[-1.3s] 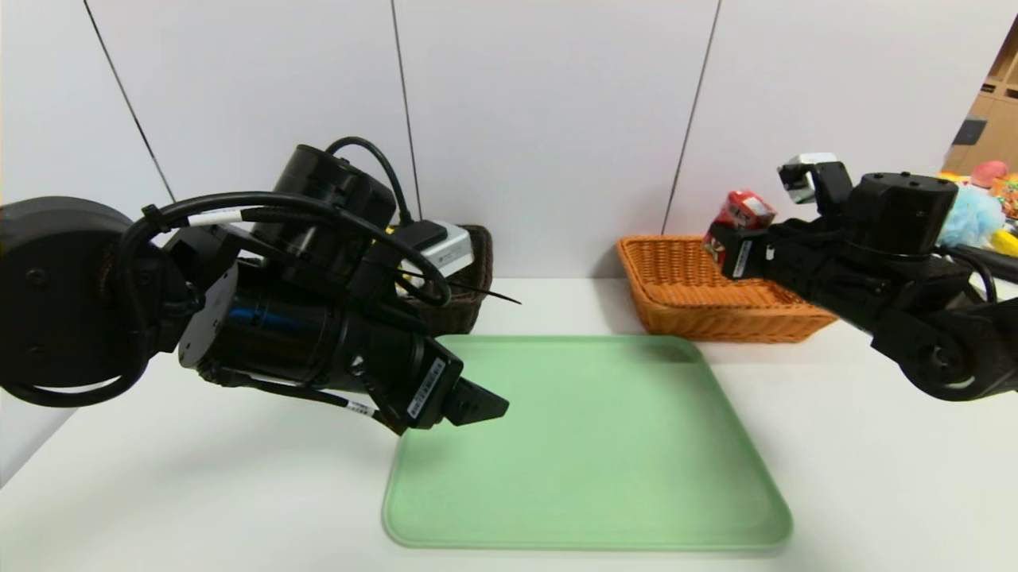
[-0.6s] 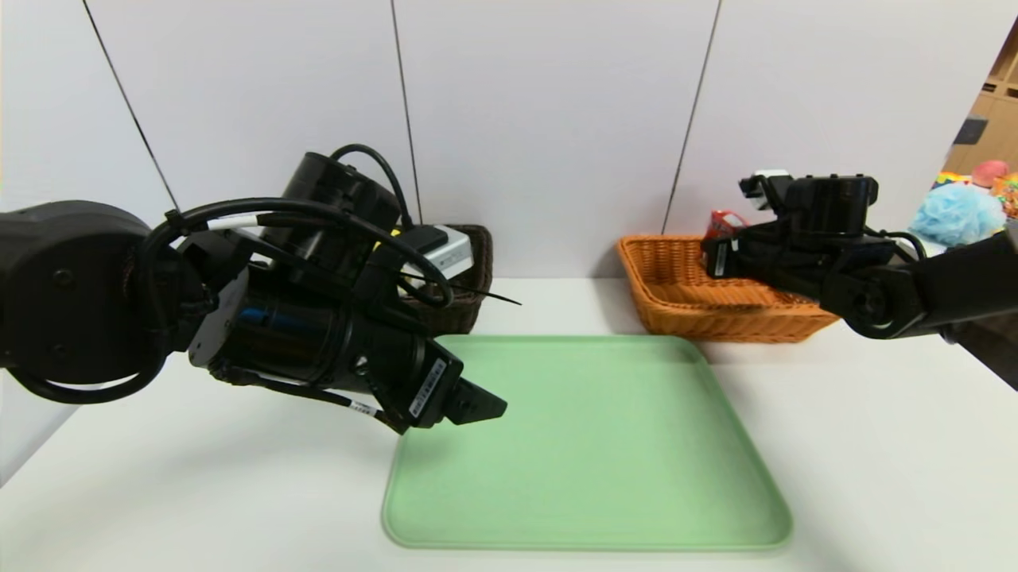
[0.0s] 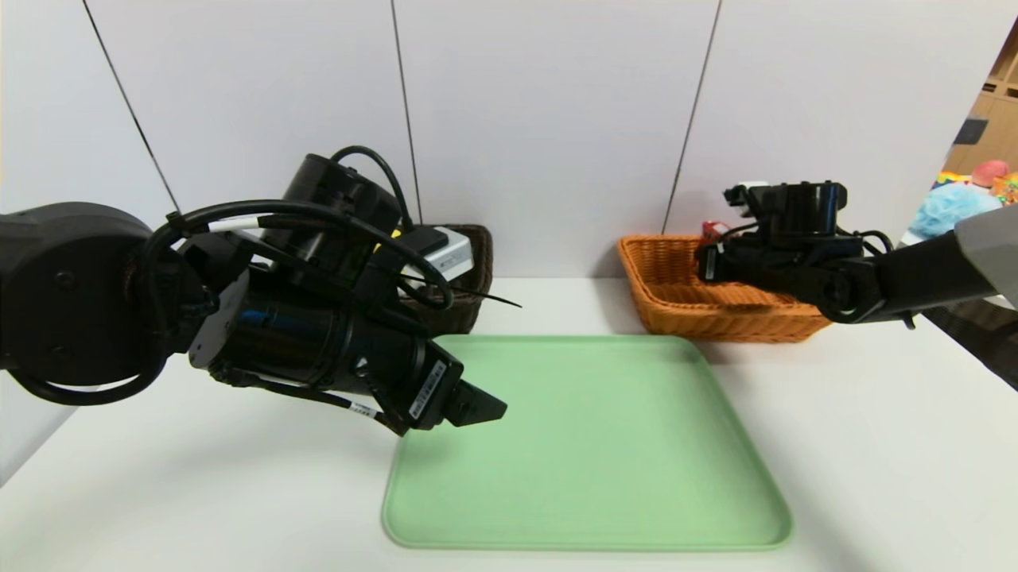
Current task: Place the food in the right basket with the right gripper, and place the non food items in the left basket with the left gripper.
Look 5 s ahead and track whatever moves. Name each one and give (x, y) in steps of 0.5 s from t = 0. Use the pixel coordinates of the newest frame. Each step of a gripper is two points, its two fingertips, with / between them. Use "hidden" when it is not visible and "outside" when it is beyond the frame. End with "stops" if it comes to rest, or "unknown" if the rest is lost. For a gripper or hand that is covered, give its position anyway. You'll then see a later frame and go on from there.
red snack box: (719, 251) (717, 266) (717, 270) (717, 273) (726, 281) (738, 290) stops
robot's left gripper: (433, 360)/(497, 411) (435, 357)/(499, 408) (436, 357)/(500, 407) (435, 355)/(500, 405) (430, 347)/(495, 396) (409, 335)/(476, 382) (372, 337)/(442, 379) (294, 359)/(376, 396) (177, 398)/(270, 436) (95, 446)/(195, 488) (17, 479)/(127, 517)
robot's right gripper: (701, 256)/(713, 255) (699, 269)/(711, 268) (699, 272)/(711, 271) (689, 272)/(723, 270) (694, 251)/(746, 247) (721, 236)/(786, 232) (733, 253)/(807, 247) (757, 298)/(837, 284) (844, 352)/(932, 329) (942, 395)/outside outside

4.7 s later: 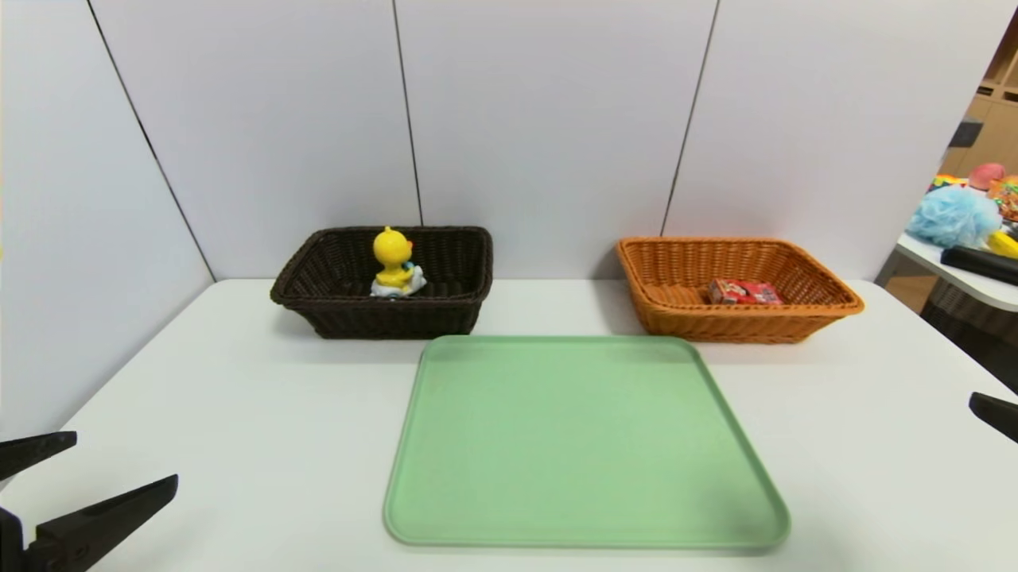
robot's left gripper: (57, 458)/(163, 495) outside/(103, 542) outside outside outside outside outside outside outside stops
robot's right gripper: (987, 407)/outside outside outside outside outside outside outside outside outside stops

